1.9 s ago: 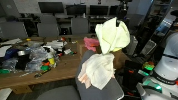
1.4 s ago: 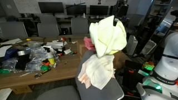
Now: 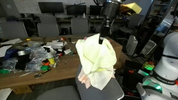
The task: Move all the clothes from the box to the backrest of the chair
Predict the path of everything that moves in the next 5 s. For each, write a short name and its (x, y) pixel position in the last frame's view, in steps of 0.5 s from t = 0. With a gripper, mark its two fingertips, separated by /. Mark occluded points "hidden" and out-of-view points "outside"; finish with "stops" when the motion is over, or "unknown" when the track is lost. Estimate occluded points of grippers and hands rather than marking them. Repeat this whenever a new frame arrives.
gripper: (100, 43)/(100, 44) (98, 46)/(98, 46) (100, 43)/(99, 44) (100, 44)/(100, 44) (99, 47)/(99, 47) (100, 51)/(99, 52) (100, 53)/(100, 54) (100, 52)/(99, 54) (100, 48)/(97, 53) (100, 44)/(96, 50) (100, 36)/(95, 41)

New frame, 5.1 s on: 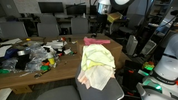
gripper: (101, 33)/(95, 37) (102, 24)/(96, 26) (104, 21)/(97, 21) (105, 28)/(98, 27) (106, 34)/(99, 32) (108, 38)/(101, 37) (108, 41)/(102, 40) (109, 42)/(102, 41) (109, 42)/(102, 41) (108, 43)/(102, 42) (109, 44)/(102, 43)

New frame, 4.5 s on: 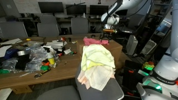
pink shirt with orange print: (96, 44) (96, 44) (96, 44) (97, 44) (99, 42) (105, 35) (113, 29) (116, 24) (123, 30) (128, 38) (131, 42)
gripper: (108, 43)/(102, 42) (109, 44)/(102, 43) (108, 45)/(103, 45) (107, 45)/(105, 45) (107, 39)/(107, 39) (111, 26)/(111, 26) (115, 15)/(115, 15) (120, 10)/(120, 10) (125, 15)/(125, 15) (129, 23)/(129, 23) (134, 27)/(134, 27)

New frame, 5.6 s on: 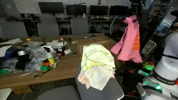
pink shirt with orange print: (129, 41) (124, 43) (118, 48) (110, 52) (108, 56) (106, 61) (105, 64) stops
gripper: (133, 28)/(133, 28) (127, 28)/(127, 28) (112, 33)/(112, 33) (103, 36)/(103, 36) (100, 42)/(100, 42) (95, 52)/(95, 52) (94, 56)/(94, 56) (95, 51)/(94, 55) (97, 42)/(95, 50) (104, 28)/(101, 34) (115, 19)/(109, 21)

